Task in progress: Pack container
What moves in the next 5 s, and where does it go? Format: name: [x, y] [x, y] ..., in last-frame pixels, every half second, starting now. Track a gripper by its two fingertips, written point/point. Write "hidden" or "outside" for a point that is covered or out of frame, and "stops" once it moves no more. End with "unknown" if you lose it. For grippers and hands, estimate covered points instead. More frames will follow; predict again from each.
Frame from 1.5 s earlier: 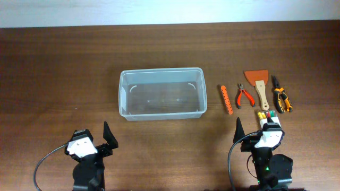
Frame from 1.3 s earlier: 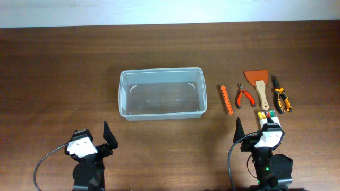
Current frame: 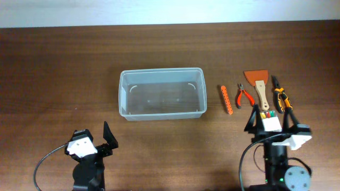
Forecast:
robot's right gripper: [257, 104]/[286, 106] [252, 46]/[284, 50] [228, 65]/[255, 68] [231, 84]/[252, 81] [221, 100]/[234, 96] [222, 96]/[231, 94] [223, 97]/[233, 95] [227, 100]/[236, 99] [225, 99]/[234, 98] [226, 97]/[233, 97] [228, 100]/[230, 100]

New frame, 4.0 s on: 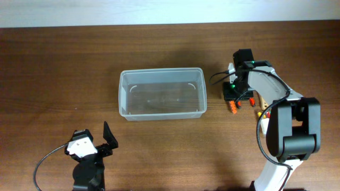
orange socket rail: [231, 99] [231, 98] [231, 98] [226, 96] [199, 93] [172, 90] [167, 99] [166, 103] stops
robot's right gripper: [225, 99]/[234, 98] [226, 97]/[233, 97] [228, 100]/[230, 100] [231, 84]/[232, 84] [200, 57]/[201, 56] [162, 90]/[162, 89] [164, 101]/[164, 100] [164, 109]/[164, 96] [174, 77]/[185, 64] [241, 60]/[259, 56] [239, 89]/[249, 88]

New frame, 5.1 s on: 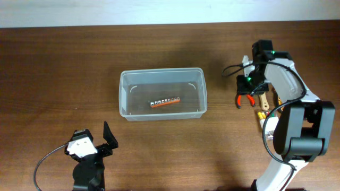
small red-handled cutters: [245, 97] [245, 97] [245, 97] [245, 96] [247, 88] [236, 64] [180, 61] [163, 78] [162, 92] [160, 93] [159, 93]
robot's right gripper: [238, 94]/[247, 93] [237, 100]/[243, 101] [237, 94]/[243, 95] [236, 99]/[242, 100] [239, 99]/[239, 99] [237, 51]/[237, 51] [178, 66]/[178, 66] [164, 85]/[164, 85] [165, 99]/[168, 93] [170, 96]/[177, 88] [250, 64]/[266, 60]

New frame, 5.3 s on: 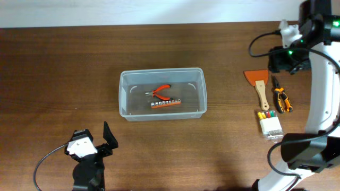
orange scraper with wooden handle: [259, 88] [259, 88] [259, 88] [258, 88] [258, 86] [254, 49] [185, 51] [155, 79] [159, 93] [163, 106] [163, 108]
robot's right gripper: [269, 68]/[288, 66] [258, 95]/[272, 93] [254, 99]/[269, 97] [254, 99]/[268, 97] [261, 99]/[262, 98] [265, 53]/[267, 53] [194, 65]/[195, 63] [172, 84]/[173, 82] [169, 95]/[169, 94] [171, 109]/[173, 99] [175, 99]/[181, 88]

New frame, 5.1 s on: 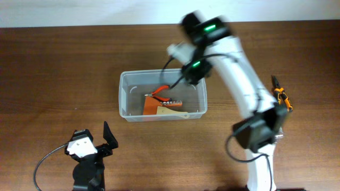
orange and black long-nose pliers: [281, 95] hidden [281, 95] [281, 95] [281, 95] [281, 96] [280, 96] [279, 92] [241, 75] [184, 67] [164, 83]
robot's right gripper: [189, 83]/[198, 73] [259, 66]/[275, 63] [268, 87]/[283, 86] [269, 99]/[284, 98] [269, 101]/[283, 100] [267, 108]/[280, 107] [271, 104]/[277, 104] [273, 99]/[274, 99] [260, 49]/[261, 48] [188, 71]/[189, 69] [169, 96]/[170, 94]

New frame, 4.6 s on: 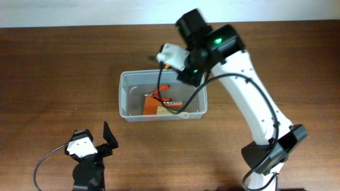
orange and black long-nose pliers: [172, 66] [161, 88] [158, 98] [163, 97] stops
clear pack of colourful screwdrivers: hidden [270, 125] [270, 125] [270, 125] [270, 125] [270, 125] [270, 125] [270, 125] [270, 125] [270, 121] [266, 104]
robot's right gripper: [181, 76]/[182, 75] [169, 98]/[169, 96] [167, 105]/[168, 98] [176, 99]/[182, 89] [226, 75]/[252, 65] [265, 93]/[294, 94] [266, 116]/[295, 117] [263, 123]/[289, 120] [258, 127]/[281, 123] [263, 124]/[273, 123] [262, 101]/[273, 100]

